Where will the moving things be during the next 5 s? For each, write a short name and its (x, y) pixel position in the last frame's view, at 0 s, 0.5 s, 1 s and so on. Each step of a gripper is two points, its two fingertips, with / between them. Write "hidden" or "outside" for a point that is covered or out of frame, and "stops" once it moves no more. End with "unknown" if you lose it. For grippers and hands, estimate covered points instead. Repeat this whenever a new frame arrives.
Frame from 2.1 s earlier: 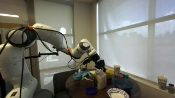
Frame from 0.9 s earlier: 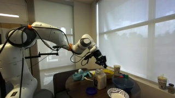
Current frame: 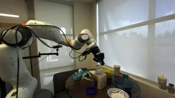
white plastic spoon: (102, 65) (99, 67) (96, 71) (94, 74) (92, 77) (90, 81) (91, 86) (93, 86) (95, 86) (96, 86) (96, 84)
spoonful of white grains: (97, 65) (95, 67) (92, 70) (89, 73) (87, 76) (85, 80) (86, 85) (88, 86) (90, 88) (91, 88) (91, 89)
gripper: (103, 65)/(104, 64) (101, 66)/(102, 66) (98, 71)/(99, 71) (95, 76)/(96, 75) (94, 76)/(95, 76) (91, 83)/(92, 82) (94, 87)/(95, 86) (96, 87)/(97, 87) (97, 87)/(98, 86) (99, 83)/(99, 83) (98, 82)/(98, 82)

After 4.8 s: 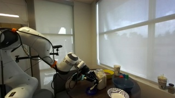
white plastic spoon: (96, 85) (95, 84) (96, 82) (97, 80) (96, 78) (96, 77) (95, 80) (91, 86) (85, 86) (83, 87) (79, 88)
gripper: (98, 83)/(98, 82) (98, 82)/(98, 81) (98, 78)/(99, 77) (98, 75)/(98, 75) (97, 73)/(97, 72) (96, 73)/(97, 72) (96, 77)/(97, 76) (93, 84)/(94, 84) (86, 86)/(87, 86) (84, 87)/(86, 86) (80, 89)/(81, 89)

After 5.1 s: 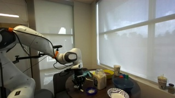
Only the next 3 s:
gripper: (80, 89)/(81, 89) (80, 90)/(81, 89) (80, 89)/(82, 88) (78, 89)/(84, 86) (77, 84)/(85, 80) (78, 77)/(83, 73) (81, 69)/(83, 66)

